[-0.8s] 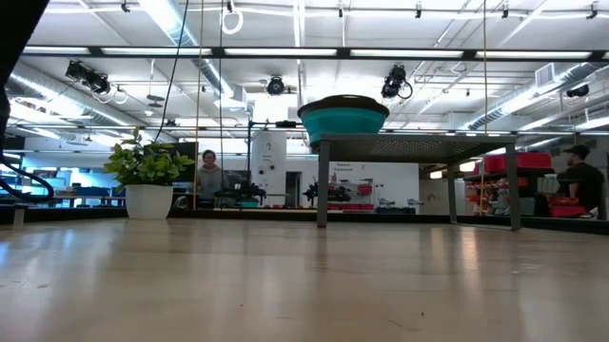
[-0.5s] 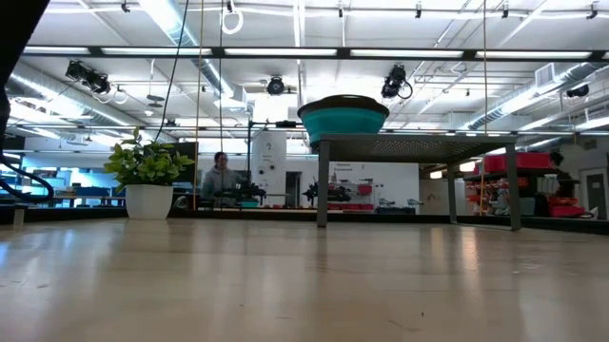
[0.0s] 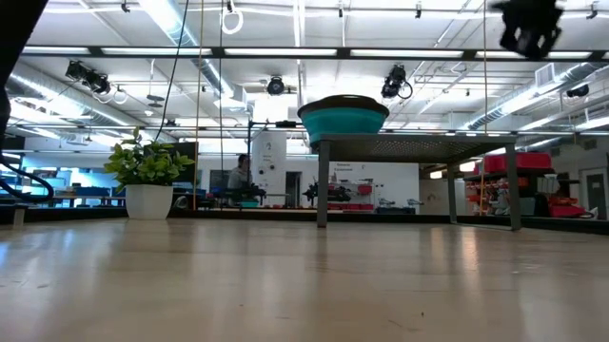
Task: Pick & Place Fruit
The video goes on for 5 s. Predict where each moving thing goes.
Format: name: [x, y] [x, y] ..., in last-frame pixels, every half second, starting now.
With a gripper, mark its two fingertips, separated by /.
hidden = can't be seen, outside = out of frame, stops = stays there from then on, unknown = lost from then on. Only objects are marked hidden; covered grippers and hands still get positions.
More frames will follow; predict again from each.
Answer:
small orange fruit: hidden [336, 37] [329, 75] [325, 98] hidden hidden hidden hidden hidden hidden hidden
robot's left gripper: outside [337, 42]/[348, 34] [321, 92]/[330, 88] [327, 112]/[338, 107] [332, 116]/[348, 108] [311, 61]/[328, 47] [301, 4]/outside outside outside outside outside
robot's right gripper: outside/[490, 3] [520, 14]/[506, 66] [467, 24]/[469, 67] [452, 9]/[455, 53] [455, 11]/[458, 56] outside/[532, 37] outside/[584, 2] [512, 46]/[510, 48] [488, 88]/[487, 89] [479, 100]/[478, 101] [479, 99]/[478, 100]

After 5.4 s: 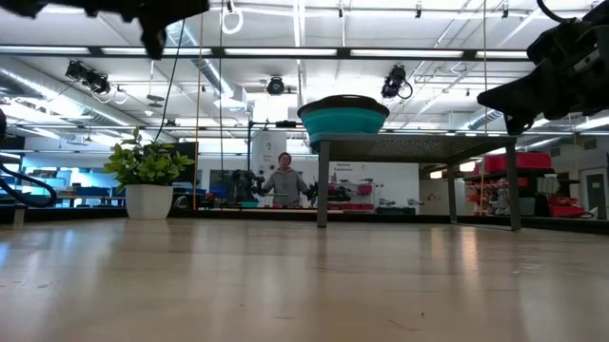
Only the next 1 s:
robot's left gripper: [216, 4]/outside [158, 26]/[155, 22] [137, 66]/[131, 63]

